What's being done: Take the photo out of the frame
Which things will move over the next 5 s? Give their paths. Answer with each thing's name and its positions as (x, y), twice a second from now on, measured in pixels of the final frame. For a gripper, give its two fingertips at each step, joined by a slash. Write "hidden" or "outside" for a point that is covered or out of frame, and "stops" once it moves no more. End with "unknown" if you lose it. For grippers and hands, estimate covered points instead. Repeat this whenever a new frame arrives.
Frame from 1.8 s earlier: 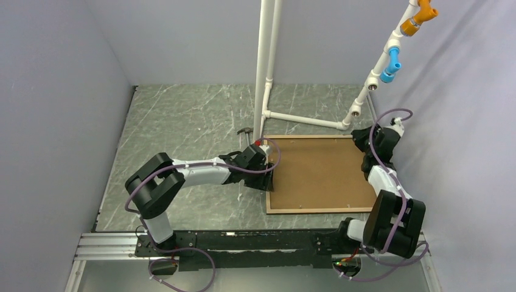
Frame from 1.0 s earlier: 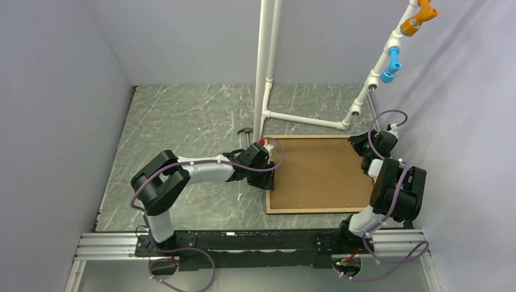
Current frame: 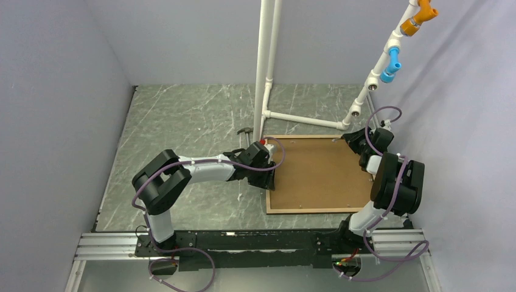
orange-handled screwdriver: (343, 138) (344, 138) hidden hidden hidden hidden hidden hidden hidden hidden (312, 195)
robot's right gripper: (344, 136)/(345, 138) (352, 134)/(354, 136) (376, 169)/(377, 172) (381, 180)/(383, 183) (383, 180)/(385, 183) (383, 177)/(384, 180) (382, 173)/(383, 176) (378, 170)/(380, 173) (362, 153)/(364, 156) (322, 170)/(325, 171) (310, 191)/(313, 191)

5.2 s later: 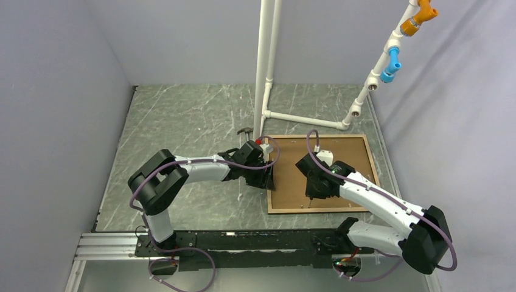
orange-handled screwdriver: (312, 195) (303, 195) (302, 189) (318, 185) (343, 185) (365, 190) (369, 194) (365, 197) stops
robot's left gripper: (263, 187)/(274, 189) (264, 187)/(273, 189) (264, 187)/(273, 189) (260, 187)/(274, 190) (253, 180)/(270, 187) (247, 181)/(264, 191) (271, 170)/(286, 180) (267, 169)/(282, 177) (265, 170)/(280, 178) (261, 171)/(277, 179) (260, 171)/(276, 179)
robot's right gripper: (311, 194)/(315, 195) (302, 194)/(306, 194) (299, 186)/(303, 187) (315, 181)/(318, 182) (343, 183)/(346, 185) (369, 186)/(371, 189) (369, 193)/(372, 196) (367, 194)/(369, 197) (362, 198)/(364, 201) (370, 191)/(372, 194) (366, 196)/(368, 198)

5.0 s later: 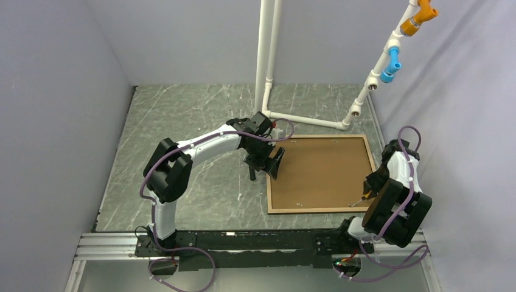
orange-handled screwdriver: (364, 198) (356, 197) (357, 175) (317, 160) (307, 169) (308, 160) stops
black-handled hammer: (249, 153) (249, 153) (249, 153) (237, 152) (232, 151) stops
white pipe stand with coloured fittings: (322, 79) (322, 79) (322, 79) (308, 83) (303, 85) (303, 85) (303, 85) (304, 85) (306, 84) (316, 82) (318, 82)
robot's left gripper: (260, 171)/(276, 179) (260, 171)/(276, 178) (258, 173)/(274, 180) (242, 164)/(259, 169) (240, 177)/(254, 181) (207, 152)/(228, 157) (205, 140)/(225, 143) (207, 131)/(225, 126) (223, 132)/(240, 127) (235, 133)/(252, 129) (239, 136)/(255, 131)
robot's right gripper: (366, 195)/(368, 198) (359, 195)/(361, 198) (359, 172)/(361, 175) (317, 156)/(320, 157) (306, 168)/(309, 169) (309, 153)/(311, 155) (310, 154)/(313, 155) stops

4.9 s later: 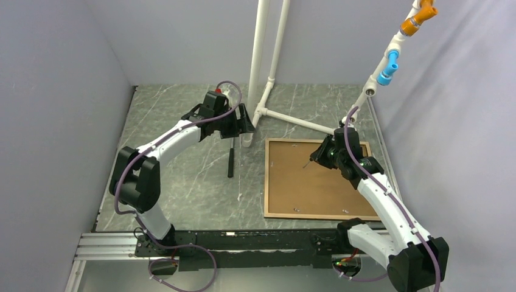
orange-handled screwdriver: (312, 160) (312, 160) (312, 160) (313, 161) (313, 162) (313, 162) (313, 162) (311, 163) (292, 171) (250, 171) (239, 141)
black-handled hammer: (231, 151) (231, 151) (231, 151) (231, 151) (231, 151) (236, 151) (251, 149) (258, 146) stops
white pipe stand with coloured fittings: (318, 81) (312, 84) (313, 84) (314, 84) (314, 84) (321, 82) (332, 80) (337, 79) stops
robot's left gripper: (239, 135)/(255, 131) (234, 140)/(250, 135) (218, 132)/(236, 128) (222, 144)/(240, 141) (224, 145)/(241, 141) (234, 145)/(250, 142) (247, 145)/(264, 142) (256, 144)/(272, 142) (227, 149)/(246, 145) (192, 163)/(214, 161) (180, 180)/(202, 176)
robot's right gripper: (313, 155)/(316, 157) (313, 156)/(316, 157) (313, 156)/(316, 157) (313, 158)/(316, 159) (313, 159)/(316, 160) (313, 159)/(316, 160) (314, 158)/(317, 160) (315, 159)/(317, 161) (293, 170)/(296, 171) (241, 171)/(244, 170) (240, 142)/(243, 141)

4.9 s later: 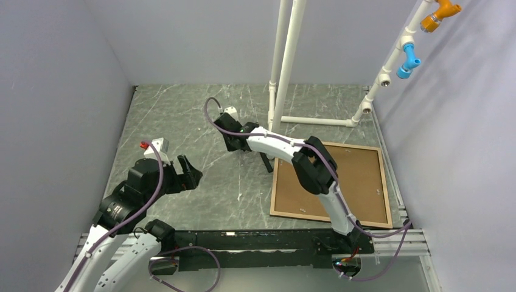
orange-handled screwdriver: (239, 143) (239, 134) (239, 130) stops
robot's left gripper: (178, 176)/(201, 173) (183, 182)/(205, 179) (192, 184)/(212, 181) (211, 181)/(229, 181) (249, 184)/(265, 194) (258, 179)/(274, 191) (265, 179)/(277, 194) (267, 182)/(278, 199) (269, 179)/(279, 197) (272, 176)/(283, 193) (280, 182)/(288, 206)
robot's right gripper: (233, 146)/(236, 145) (239, 131)/(241, 130) (230, 133)/(245, 127) (248, 153)/(267, 145) (312, 171)/(333, 179) (367, 178)/(377, 202) (382, 201)/(384, 222) (378, 217)/(375, 231) (387, 219)/(383, 229) (386, 224)/(384, 229) (386, 224)/(385, 229)

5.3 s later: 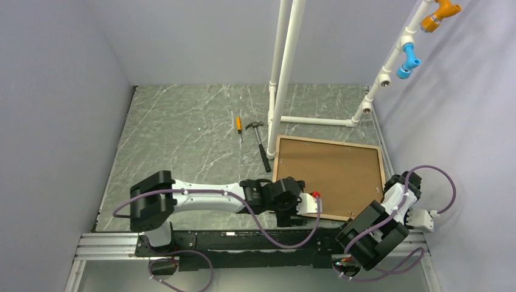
wooden picture frame: (330, 179) (329, 177) (329, 175) (329, 174) (331, 176) (334, 187) (334, 179) (334, 169) stops
robot's left gripper: (294, 196)/(295, 220) (298, 194)/(296, 216) (299, 184)/(298, 199) (299, 186)/(298, 189) (300, 185)/(299, 190) (306, 183)/(305, 188) (303, 172)/(302, 178) (302, 163)/(302, 169) (305, 159)/(306, 165) (308, 164)/(309, 170) (309, 168)/(309, 174)
robot's right gripper: (383, 222)/(382, 226) (385, 217)/(385, 221) (385, 218)/(384, 222) (387, 212)/(388, 216) (403, 157)/(413, 183) (401, 116)/(423, 138) (380, 101)/(404, 118) (369, 100)/(392, 117) (411, 148)/(434, 177) (385, 151)/(403, 177) (382, 157)/(389, 176)

